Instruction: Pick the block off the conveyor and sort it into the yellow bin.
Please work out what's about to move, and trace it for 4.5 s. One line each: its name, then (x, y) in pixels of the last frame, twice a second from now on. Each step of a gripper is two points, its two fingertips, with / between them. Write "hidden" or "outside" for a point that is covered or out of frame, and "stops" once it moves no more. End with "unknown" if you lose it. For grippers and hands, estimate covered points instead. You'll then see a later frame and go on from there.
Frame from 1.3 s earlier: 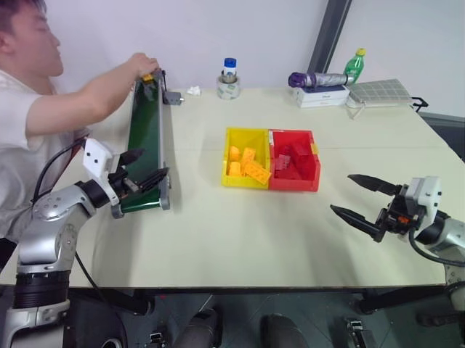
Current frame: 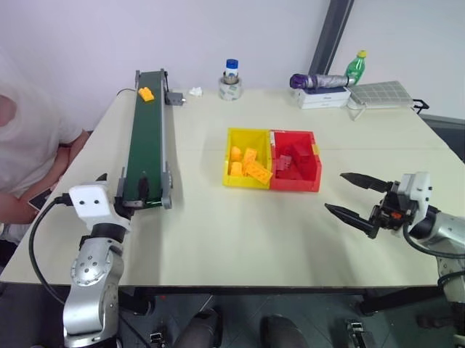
yellow-orange toy block: (146, 94) (144, 103) (144, 112) (143, 123) (142, 134) (141, 145) (142, 151) (197, 134) (247, 137) (259, 152)
left gripper: (107, 173)/(144, 173) (104, 167)/(142, 166) (109, 163)/(147, 163) (115, 158)/(151, 156) (119, 145)/(153, 143) (123, 142)/(154, 142) (131, 148)/(152, 150) (189, 133)/(205, 134) (222, 117)/(247, 119) (209, 117)/(237, 122)

